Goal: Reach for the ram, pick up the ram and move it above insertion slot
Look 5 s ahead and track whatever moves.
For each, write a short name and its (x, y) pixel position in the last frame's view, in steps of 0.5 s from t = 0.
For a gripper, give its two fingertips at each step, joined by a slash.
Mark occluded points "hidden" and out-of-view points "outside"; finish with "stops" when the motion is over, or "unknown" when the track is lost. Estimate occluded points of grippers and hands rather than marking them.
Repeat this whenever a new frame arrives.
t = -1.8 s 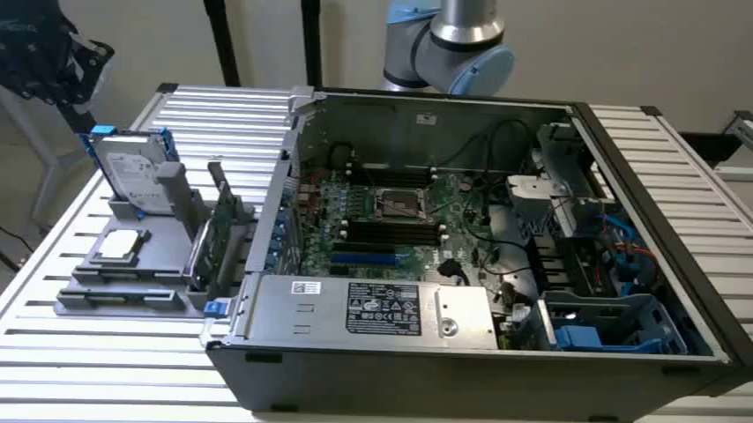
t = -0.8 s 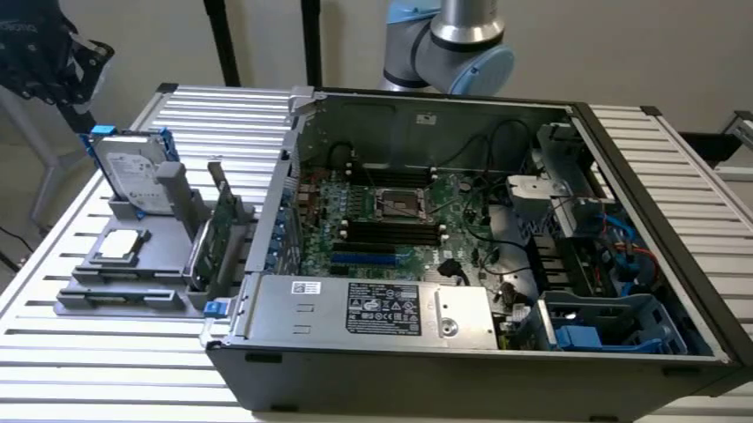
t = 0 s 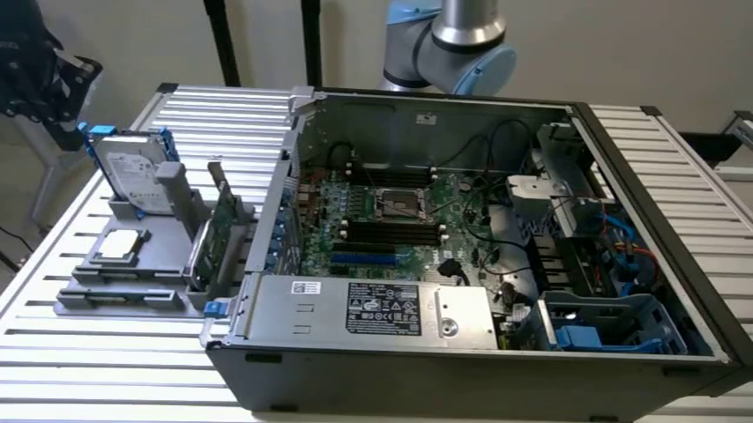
gripper: (78, 143)/(77, 143) (76, 160)/(76, 160) (80, 175)/(79, 175) (83, 192)/(82, 192) (86, 203)/(85, 203) (88, 207)/(87, 207) (89, 211)/(89, 211) stops

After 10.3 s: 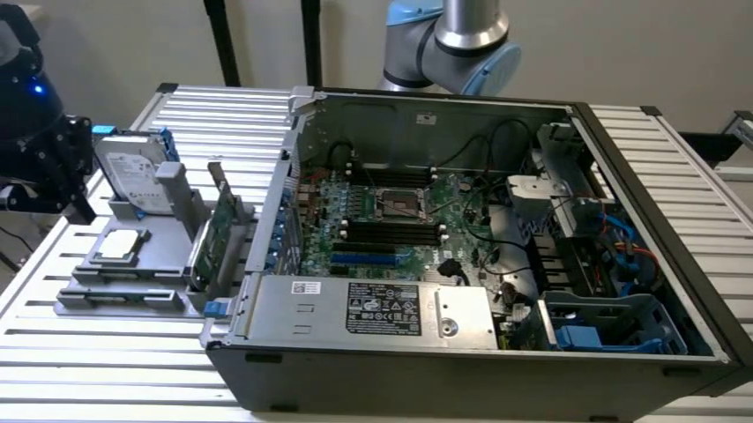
gripper: (86, 221)/(85, 222) (87, 222)/(87, 222) (88, 222)/(87, 223) (89, 219)/(86, 227) (93, 215)/(85, 235) (95, 221)/(87, 240) (96, 226)/(88, 246) (99, 232)/(91, 251) (102, 238)/(94, 257) (104, 246)/(96, 265) (105, 254)/(97, 274)

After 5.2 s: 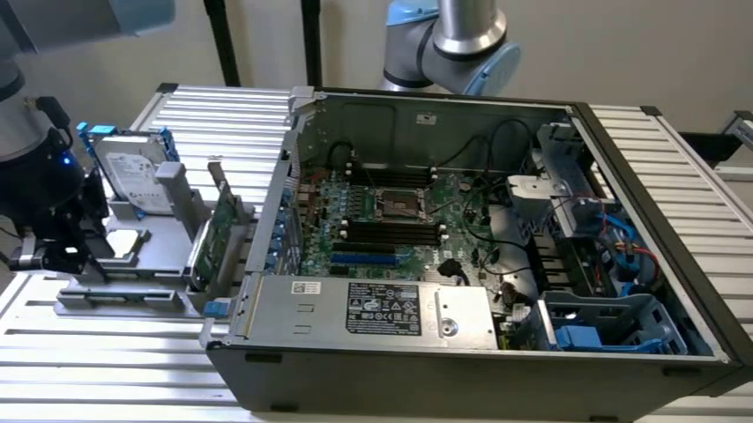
gripper: (105, 258)/(97, 278) (107, 264)/(100, 284) (111, 269)/(103, 288) (114, 273)/(107, 292) (117, 277)/(110, 296) (120, 281)/(113, 300) (123, 285)/(116, 304) (125, 288)/(118, 307) (127, 290)/(120, 309) (127, 290)/(120, 309) (125, 296)/(123, 303)

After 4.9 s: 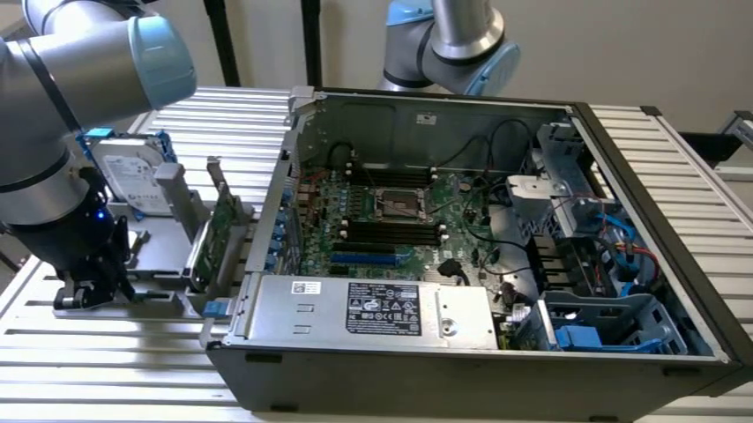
green RAM stick: (116, 297) (116, 297) (116, 297) (116, 297) (116, 297) (115, 297) (114, 295) (111, 291) (106, 284) (102, 275) (98, 264)
gripper: (125, 295)/(122, 304) (124, 298)/(123, 301) (124, 298)/(123, 301) (124, 298)/(123, 301) (124, 298)/(123, 301) (125, 298)/(124, 300) (124, 296)/(123, 299) (122, 293)/(121, 296) (119, 287)/(118, 290) (112, 278)/(111, 281) (105, 267)/(104, 270)

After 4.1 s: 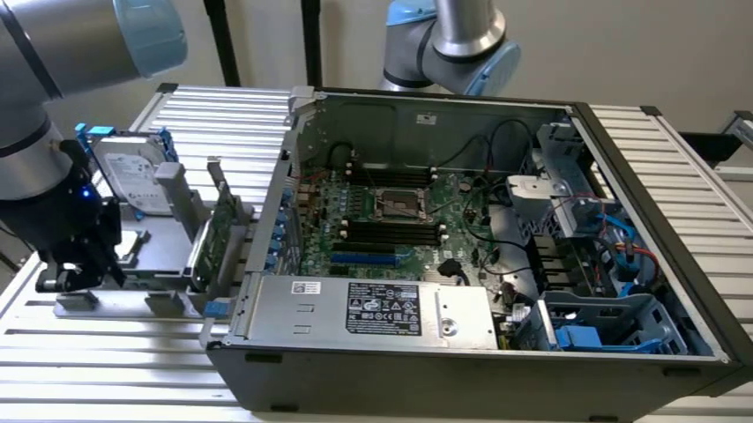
green RAM stick: (105, 283) (101, 273) (97, 262) (94, 251) (99, 238) (106, 223) (113, 209) (120, 195) (139, 186) (163, 182) (188, 179)
gripper: (117, 286)/(116, 288) (110, 276)/(109, 278) (105, 265)/(103, 268) (103, 253)/(101, 256) (102, 241)/(100, 243) (105, 227)/(104, 230) (119, 212)/(118, 215) (134, 197)/(133, 199) (153, 184)/(152, 187) (177, 180)/(176, 182) (204, 177)/(203, 180)

